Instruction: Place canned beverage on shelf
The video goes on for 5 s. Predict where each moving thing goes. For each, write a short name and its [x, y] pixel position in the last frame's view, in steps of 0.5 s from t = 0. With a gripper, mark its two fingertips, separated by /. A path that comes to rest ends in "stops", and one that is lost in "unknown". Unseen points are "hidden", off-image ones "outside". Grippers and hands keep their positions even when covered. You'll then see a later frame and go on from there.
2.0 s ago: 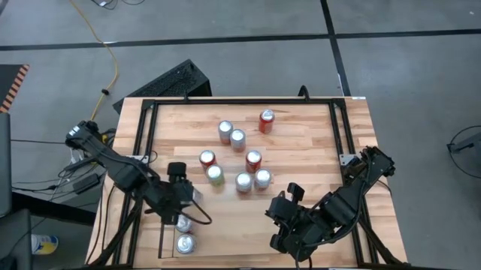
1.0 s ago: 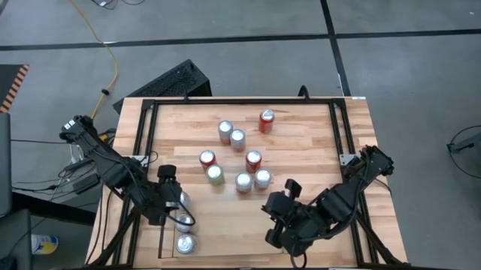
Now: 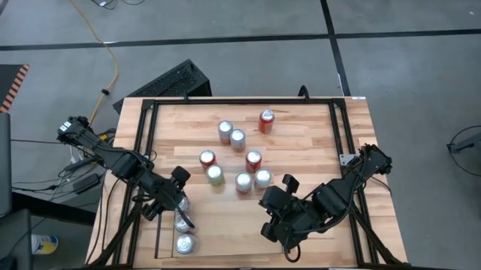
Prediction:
robot's left gripper: [186, 197]/[176, 209] [187, 200]/[175, 210] [187, 203]/[174, 210] [189, 203]/[175, 209] [189, 203]/[175, 209] [192, 201]/[176, 209] [193, 193]/[178, 207] [207, 162]/[202, 181] [216, 154]/[211, 171] [206, 132]/[202, 150] [201, 122]/[202, 139]
robot's right gripper: [259, 202]/[259, 202] [261, 200]/[261, 200] [262, 198]/[262, 198] [263, 197]/[263, 197] [265, 196]/[265, 196] [265, 196]/[265, 196] [264, 194]/[264, 194] [268, 176]/[268, 176] [275, 157]/[283, 144] [272, 109]/[281, 97] [263, 106]/[270, 95]

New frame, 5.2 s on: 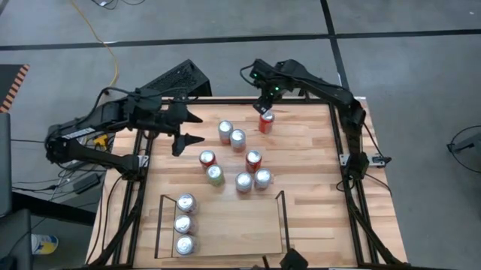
robot's right gripper: [263, 106]/[272, 97] [264, 106]/[274, 99] [265, 116]/[275, 110] [261, 117]/[272, 111] [261, 118]/[271, 113] [264, 124]/[273, 116] [262, 127]/[272, 120] [259, 123]/[275, 115] [257, 117]/[274, 113] [258, 114]/[276, 110] [258, 120]/[275, 117]

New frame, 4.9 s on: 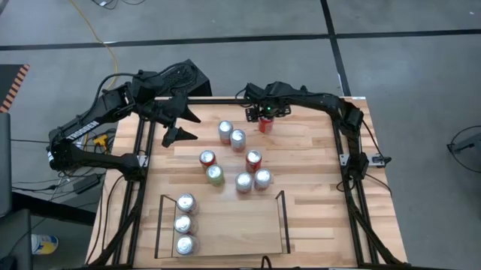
red beverage can: [266, 121] [266, 121] [262, 122] [255, 110] [239, 148] [241, 202] hidden hidden hidden hidden hidden
robot's left gripper: [201, 122]/[198, 136] [200, 120]/[198, 135] [201, 120]/[198, 135] [198, 121]/[194, 137] [190, 126]/[184, 140] [193, 135]/[188, 145] [190, 153]/[182, 165] stops
robot's right gripper: [257, 119]/[274, 116] [259, 118]/[272, 116] [256, 119]/[267, 115] [248, 110]/[256, 100] [244, 159]/[241, 144] [249, 211]/[239, 197] [259, 232]/[246, 223] [259, 235]/[246, 226] [258, 237]/[245, 228] stops

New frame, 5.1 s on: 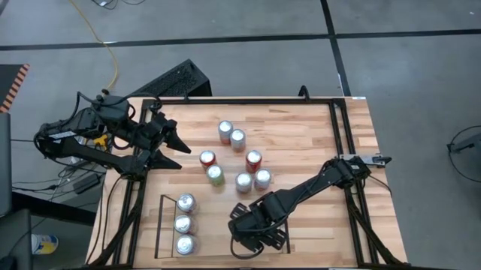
robot's left gripper: [191, 152]/[182, 166] [191, 151]/[183, 165] [210, 165]/[204, 180] [237, 196]/[230, 215] [248, 209]/[242, 228] [253, 213]/[247, 233] [255, 212]/[250, 232] [255, 213]/[250, 232] [254, 215]/[248, 234] stops
robot's right gripper: [261, 239]/[245, 228] [255, 232]/[240, 219] [254, 219]/[248, 198] [286, 209]/[288, 186] [284, 215]/[288, 193] stops

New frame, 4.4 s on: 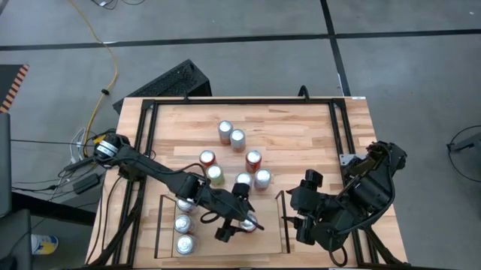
red beverage can: [248, 224] [248, 224] [247, 225] [247, 225] [244, 225] [233, 220] [220, 228] [209, 239] stops
robot's left gripper: [255, 213]/[248, 232] [255, 216]/[248, 234] [256, 217]/[249, 235] [254, 219]/[247, 236] [252, 220]/[247, 235] [239, 211]/[238, 227] [222, 217]/[224, 234] [213, 231]/[213, 249] [213, 231]/[213, 249] [210, 231]/[210, 249] [208, 231]/[209, 248]
robot's right gripper: [283, 216]/[287, 194] [282, 215]/[286, 193] [282, 216]/[286, 194] [282, 216]/[286, 194] [282, 216]/[286, 194] [282, 216]/[286, 194] [277, 210]/[283, 188] [268, 199]/[275, 179] stops

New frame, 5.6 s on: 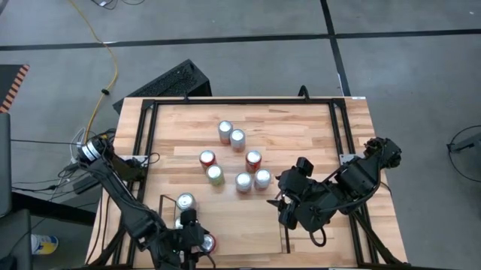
robot's left gripper: [211, 235]/[211, 252] [213, 235]/[212, 252] [212, 235]/[211, 254] [212, 235]/[211, 254] [213, 234]/[212, 254] [213, 225]/[211, 246] [211, 189]/[212, 210] [214, 153]/[214, 171] [211, 144]/[210, 160] [212, 146]/[209, 162] [210, 150]/[207, 164]
robot's right gripper: [268, 199]/[275, 179] [268, 199]/[275, 179] [268, 200]/[275, 180] [268, 200]/[275, 180] [268, 201]/[275, 181] [269, 205]/[276, 184] [269, 205]/[275, 184] [272, 203]/[277, 182] [267, 192]/[273, 171] [260, 175]/[269, 157] [260, 174]/[269, 156]

